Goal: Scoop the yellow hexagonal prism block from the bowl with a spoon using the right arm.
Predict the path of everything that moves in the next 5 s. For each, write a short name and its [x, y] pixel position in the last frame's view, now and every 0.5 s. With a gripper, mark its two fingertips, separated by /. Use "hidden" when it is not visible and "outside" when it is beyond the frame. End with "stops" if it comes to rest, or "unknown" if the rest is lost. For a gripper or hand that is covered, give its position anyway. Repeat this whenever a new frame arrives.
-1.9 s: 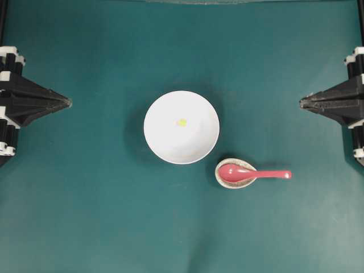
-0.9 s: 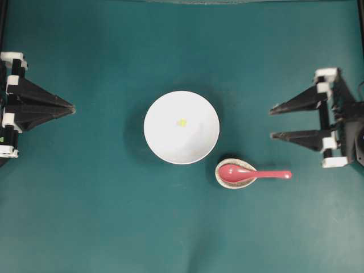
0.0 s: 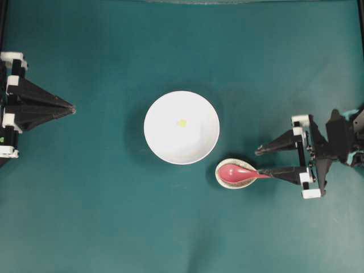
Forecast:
robot's right gripper: [263, 176]/[259, 144] [261, 187]/[259, 156] [261, 186]/[260, 156] [263, 187]/[262, 157] [263, 185]/[261, 159] [263, 182]/[262, 163] [268, 183]/[266, 165] [268, 180]/[267, 163] [266, 183]/[265, 166] [266, 186]/[265, 160] [267, 183]/[267, 156]

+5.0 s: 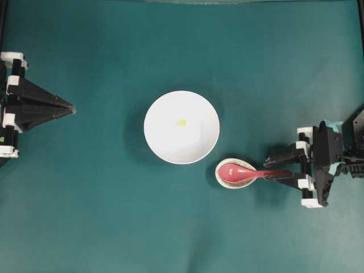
red spoon: [252, 173] [250, 172] [252, 173] [253, 173] [253, 173] [253, 173] [253, 173] [253, 173] [252, 174] [254, 173] [243, 152]
robot's right gripper: [267, 183]/[267, 156] [262, 179]/[262, 152] [261, 181]/[261, 152] [265, 189]/[262, 156] [266, 185]/[264, 152] [262, 190]/[259, 157] [263, 189]/[260, 157] [263, 187]/[261, 159] [261, 184]/[259, 164] [266, 185]/[263, 164] [254, 162]/[253, 141]

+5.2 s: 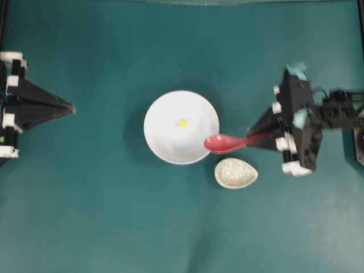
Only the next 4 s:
red spoon: [237, 142] [228, 136] [219, 130] [210, 124] [202, 122] [192, 117] [187, 115] [187, 113] [187, 110]
yellow hexagonal block: [182, 122] [182, 122] [182, 122] [182, 122] [173, 122] [161, 120] [158, 117] [160, 113] [162, 110]
robot's right gripper: [248, 149]/[247, 128] [231, 133]/[229, 112] [218, 127]/[217, 107] [214, 129]/[213, 110] [203, 127]/[202, 107] [192, 122]/[192, 103] [185, 122]/[185, 102] [182, 124]/[182, 104] [196, 119]/[196, 97]

